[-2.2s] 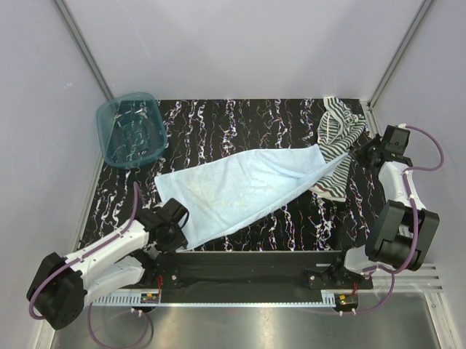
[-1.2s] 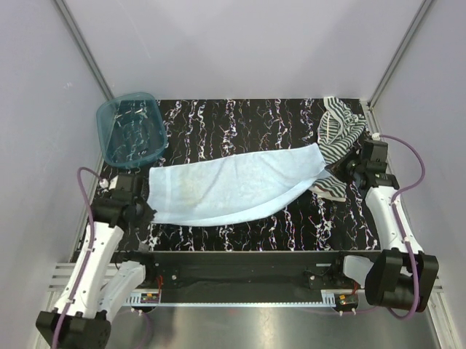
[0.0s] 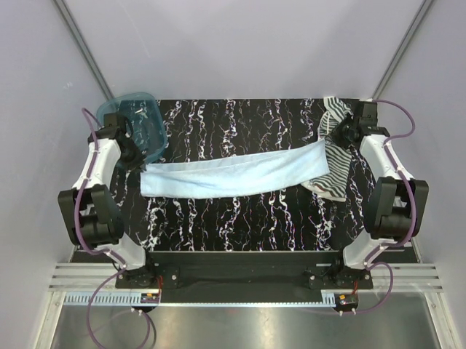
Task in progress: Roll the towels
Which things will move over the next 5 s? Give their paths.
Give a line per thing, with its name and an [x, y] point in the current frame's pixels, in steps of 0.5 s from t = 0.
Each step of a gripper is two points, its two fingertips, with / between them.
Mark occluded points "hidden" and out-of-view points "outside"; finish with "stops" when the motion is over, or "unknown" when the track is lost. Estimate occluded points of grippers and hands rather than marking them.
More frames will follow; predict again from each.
robot's left gripper: [144, 170]/[144, 170] [149, 166]/[149, 165] [148, 168]/[150, 167] [132, 160]/[149, 149] [140, 182]/[159, 173] [143, 191]/[162, 183] stops
robot's right gripper: [327, 138]/[327, 138] [324, 140]/[324, 140] [322, 143]/[322, 143] [319, 127]/[334, 140] [326, 152]/[339, 163] [322, 172]/[330, 179] [324, 172]/[327, 174] [325, 162]/[331, 166] [326, 167]/[334, 172] [326, 169]/[331, 173] [326, 168]/[326, 168]

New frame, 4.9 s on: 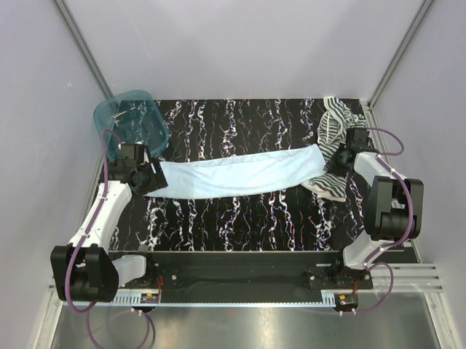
light blue towel: [236, 176] [230, 176] [214, 175] [204, 176] [195, 178] [191, 178] stops
robot's left gripper: [146, 192]/[165, 185] [146, 191]/[164, 185] [138, 189]/[157, 182] [131, 190]/[151, 180] [128, 190]/[148, 180] [125, 190]/[146, 180] [123, 193]/[144, 181] [161, 187]/[184, 183] [220, 182]/[241, 184] [226, 186]/[246, 190] [225, 190]/[244, 194]
robot's right gripper: [326, 169]/[328, 171] [316, 159]/[316, 159] [250, 135]/[250, 135] [192, 150]/[192, 150] [166, 154]/[166, 154] [148, 171]/[152, 172] [148, 181]/[158, 181] [246, 135]/[263, 141] [286, 157]/[310, 163] [283, 168]/[307, 173] [283, 169]/[307, 174]

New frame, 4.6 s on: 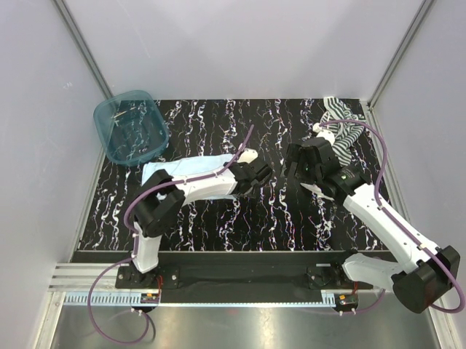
light blue towel: [191, 178] [191, 178] [193, 180] [200, 188] [200, 193] [198, 193] stops
robot's left gripper: [226, 187]/[246, 191] [224, 191]/[241, 195] [232, 196]/[232, 196] [238, 208]/[238, 208] [225, 217]/[225, 217] [219, 218]/[219, 218] [219, 219]/[219, 219] [206, 225]/[215, 219] [206, 206]/[224, 209] [219, 211]/[234, 219] [213, 214]/[228, 221]
robot's right gripper: [283, 169]/[307, 174] [282, 169]/[306, 175] [280, 170]/[304, 175] [271, 168]/[292, 175] [250, 172]/[262, 178] [234, 185]/[234, 185] [230, 193]/[230, 193] stops

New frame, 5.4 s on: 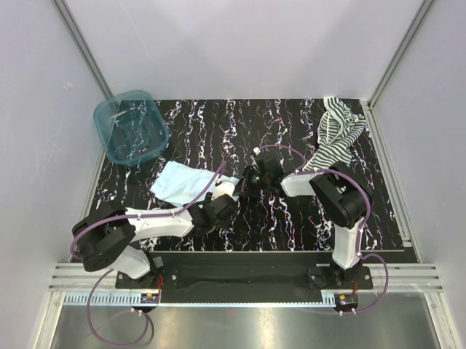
light blue towel: [195, 192] [203, 192] [223, 202] [226, 205] [222, 205] [220, 205] [218, 205] [216, 204] [215, 204] [216, 203] [211, 201]
robot's left gripper: [213, 213]/[224, 217] [224, 213]/[225, 214] [244, 226]/[245, 227] [245, 228]/[246, 228] [243, 228]/[243, 227] [244, 227]/[244, 226] [230, 220]/[245, 213] [224, 220]/[245, 224] [233, 229]/[238, 231] [235, 229]/[237, 230] [226, 228]/[228, 228]
robot's right gripper: [232, 193]/[232, 193] [236, 189]/[244, 193] [262, 161]/[280, 165] [264, 189]/[278, 194] [247, 202]/[260, 208] [249, 205]/[250, 205] [250, 202]/[250, 202] [250, 205]/[250, 205] [250, 205]/[250, 205] [246, 204]/[258, 205] [246, 181]/[251, 181]

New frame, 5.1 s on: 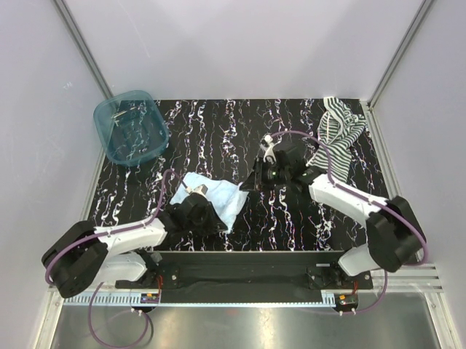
light blue towel: [210, 201] [209, 201] [209, 201] [208, 201] [208, 201] [210, 200] [216, 200] [234, 208] [234, 214] [229, 212] [225, 211]
robot's left gripper: [225, 228]/[227, 227] [225, 228]/[227, 227] [214, 227]/[229, 221] [211, 207]/[232, 215] [224, 212]/[240, 226] [224, 216]/[233, 223] [228, 216]/[232, 219] [246, 227]/[250, 229] [243, 229]/[246, 229] [235, 226]/[239, 222] [233, 225]/[236, 222]
robot's right gripper: [241, 188]/[243, 188] [229, 198]/[229, 199] [227, 200]/[227, 200] [226, 200]/[226, 200] [226, 201]/[226, 201] [227, 201]/[227, 201] [239, 194]/[245, 196] [270, 167]/[287, 172] [270, 181]/[286, 186] [249, 206]/[262, 211] [242, 209]/[253, 214]

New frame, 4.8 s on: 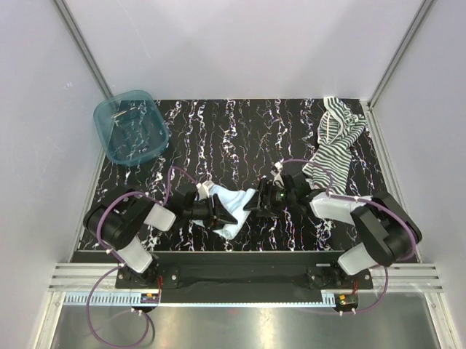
light blue towel: [226, 211] [224, 211] [224, 211] [226, 213] [230, 214] [234, 215] [235, 215] [234, 215] [232, 214] stops
robot's left gripper: [233, 225]/[237, 221] [232, 225]/[236, 222] [219, 218]/[230, 214] [206, 200]/[223, 202] [220, 210]/[237, 220] [249, 224]/[264, 238] [242, 230]/[256, 243] [246, 232]/[248, 233] [242, 229]/[245, 230] [233, 227]/[235, 227] [235, 227]/[236, 226]
robot's right gripper: [245, 208]/[257, 214] [241, 211]/[244, 212] [242, 211]/[244, 212] [250, 214]/[252, 214] [258, 215]/[260, 216] [258, 216]/[260, 217] [258, 216]/[261, 217] [257, 214]/[259, 214] [268, 177]/[288, 181] [261, 190]/[277, 196] [238, 206]/[250, 212]

